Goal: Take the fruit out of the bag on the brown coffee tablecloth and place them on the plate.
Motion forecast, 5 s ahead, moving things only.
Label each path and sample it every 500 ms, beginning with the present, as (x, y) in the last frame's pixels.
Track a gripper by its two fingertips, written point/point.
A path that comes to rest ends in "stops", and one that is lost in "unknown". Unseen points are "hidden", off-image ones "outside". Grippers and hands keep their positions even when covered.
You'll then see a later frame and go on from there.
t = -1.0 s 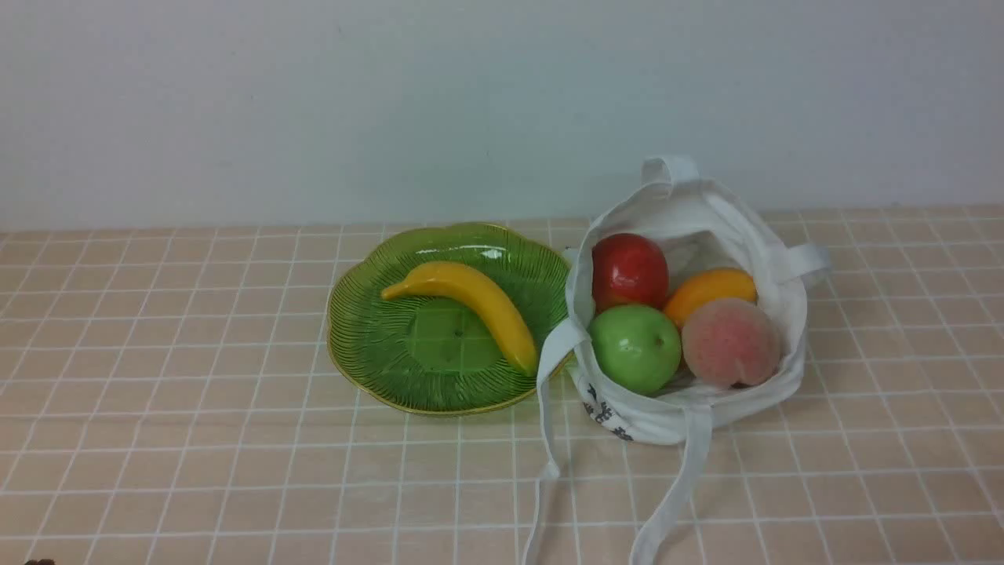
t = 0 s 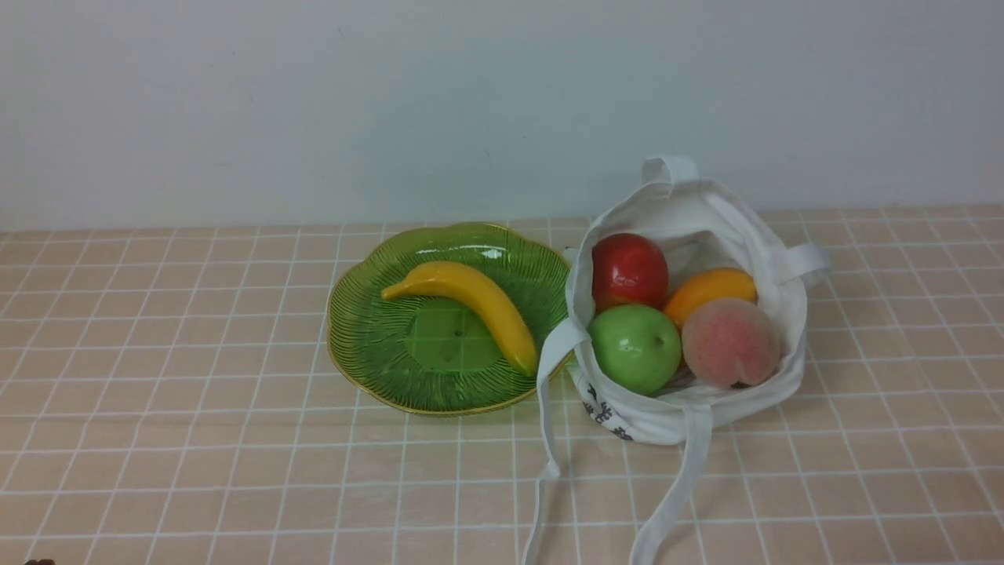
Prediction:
pink peach: (731, 344) (731, 344) (731, 344) (731, 344) (731, 344) (731, 344) (735, 354) (740, 360) (679, 359) (573, 359) (467, 359)
robot's right gripper: outside outside outside outside (796, 395)/(796, 395) (737, 312)/(758, 307) (702, 330)/(786, 321) (707, 346)/(770, 341) (730, 278)/(798, 270) (498, 207)/(557, 203) (434, 301)/(496, 276)

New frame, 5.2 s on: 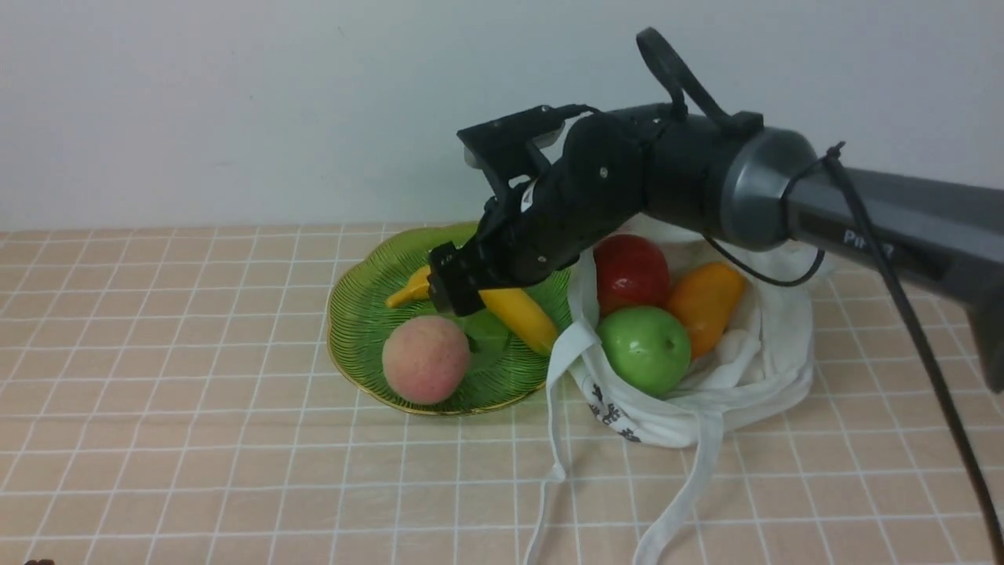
pink peach: (425, 359) (440, 359) (455, 359) (468, 356) (481, 351) stops
robot's right gripper: (438, 298)/(504, 266) (519, 112)/(547, 92) (812, 90)/(812, 90) (1000, 378)/(1000, 378) outside outside outside outside outside stops

